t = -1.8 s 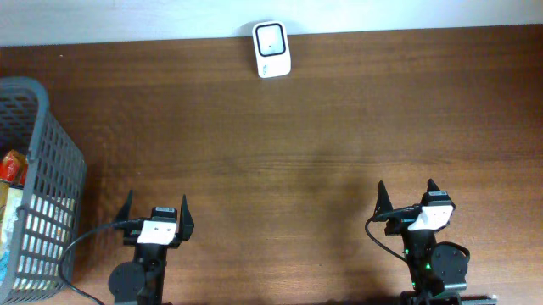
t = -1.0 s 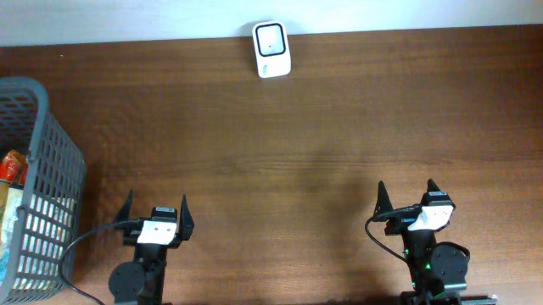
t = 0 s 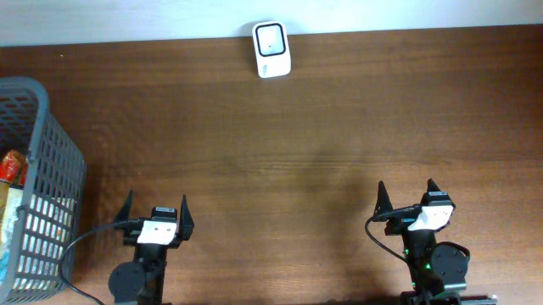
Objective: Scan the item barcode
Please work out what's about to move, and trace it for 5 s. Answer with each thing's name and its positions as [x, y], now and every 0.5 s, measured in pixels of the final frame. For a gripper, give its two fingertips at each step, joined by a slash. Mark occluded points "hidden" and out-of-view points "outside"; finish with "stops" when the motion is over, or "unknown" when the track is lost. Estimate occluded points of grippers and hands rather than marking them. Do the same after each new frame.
cream snack bag with blue trim: [8, 219] [8, 219] [8, 219] [8, 219] [8, 219] [8, 215] [25, 182] [139, 90] [278, 149] [314, 161] [318, 168]
robot's left gripper: [134, 190]/[181, 196] [134, 190]/[182, 196] [122, 138]/[179, 154] [31, 86]/[85, 78] outside [8, 248]/[34, 221] outside [139, 80]/[139, 80] [263, 153]/[263, 153] [309, 157]/[320, 162] [90, 27]/[151, 29]

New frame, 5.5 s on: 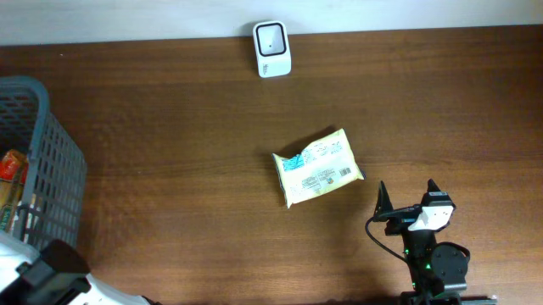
spaghetti pack with orange ends: [5, 199] [5, 199] hidden [76, 89] [221, 170] [247, 188] [237, 186] stops
robot's left gripper: outside outside/[32, 175] [3, 187]/[7, 186] outside [256, 154]/[261, 154] [227, 152]/[253, 151] [86, 61]/[142, 43] outside [34, 215]/[69, 194] [21, 191]/[23, 190] [164, 114]/[166, 113]

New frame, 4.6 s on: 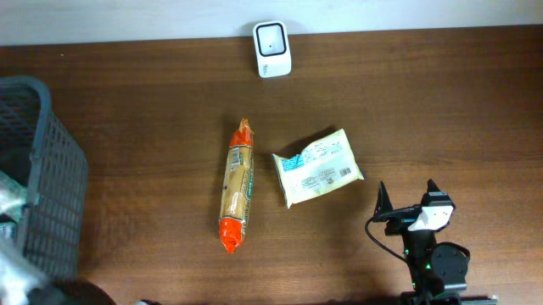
white tube with gold cap: hidden [191, 158] [209, 189] [209, 189] [209, 189] [209, 189] [211, 189] stops
teal soft packet: [8, 194] [8, 194] [8, 194] hidden hidden hidden [198, 159] [189, 178] stops
robot's left gripper: outside [191, 144]/[194, 144] [159, 106]/[204, 101] outside [14, 199]/[28, 187] [10, 88]/[17, 84] [196, 177]/[201, 176] [108, 85]/[157, 71] outside outside/[12, 218] outside

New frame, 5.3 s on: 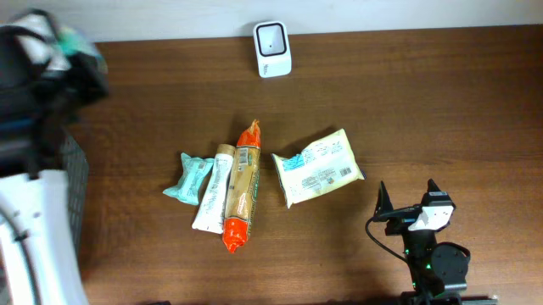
cream snack bag with blue trim: [318, 168] [318, 168] [318, 168] [318, 168] [318, 168] [332, 170] [355, 173] [364, 175] [353, 175] [341, 175] [328, 116]
small green tissue pack: [81, 47] [202, 112] [275, 150] stops
robot's left gripper: [87, 64]/[94, 61] [274, 150]/[280, 151] [220, 105]/[263, 115] [124, 90]/[172, 94] stops
robot's right gripper: [383, 183]/[427, 181] [383, 183]/[428, 181] [383, 183]/[428, 181] [365, 188]/[405, 179] [305, 125]/[328, 125] [296, 181]/[316, 184] [399, 154]/[423, 160] [335, 146]/[357, 143] [402, 150]/[430, 162] [362, 168]/[367, 171] [384, 106]/[384, 106]

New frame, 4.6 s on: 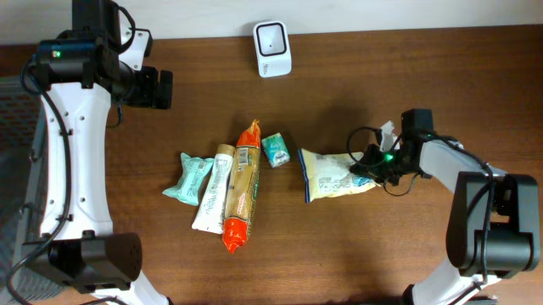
cream snack bag with blue trim: [339, 175] [326, 101] [313, 27] [294, 12] [296, 12] [332, 45] [383, 99] [434, 153] stops
small green tissue pack: [275, 150] [275, 150] [275, 150] [275, 150] [275, 150] [275, 150] [275, 150] [275, 150] [272, 152] [286, 86] [300, 105]
robot's right gripper: [353, 170]/[353, 170] [394, 102]/[395, 102] [316, 12]/[316, 12] outside [284, 6]/[284, 6] [464, 98]/[464, 98] [458, 125]/[479, 140] [279, 143]/[291, 147] [276, 154]/[276, 154] [293, 91]/[293, 91] [305, 108]/[305, 108]

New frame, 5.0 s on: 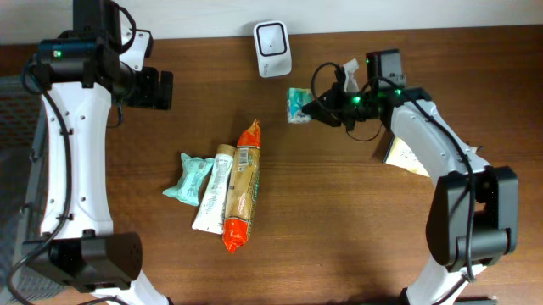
spaghetti pack with orange ends: [243, 186] [243, 186] [243, 186] [243, 186] [243, 186] [243, 189] [257, 181] [291, 153] [298, 101] [287, 35] [303, 42]
small green tissue pack: [300, 105] [288, 64] [292, 41] [355, 101] [380, 154] hidden [381, 152] stops
robot's right gripper: [305, 108]/[305, 108] [283, 22]/[283, 22] [280, 39]/[280, 38] [376, 116]/[377, 116] [363, 134]/[382, 140] [227, 176]/[261, 177] [275, 182]/[282, 178] [298, 173]/[303, 171] [305, 150]/[307, 147] [309, 43]/[312, 40] [325, 47]/[327, 45]

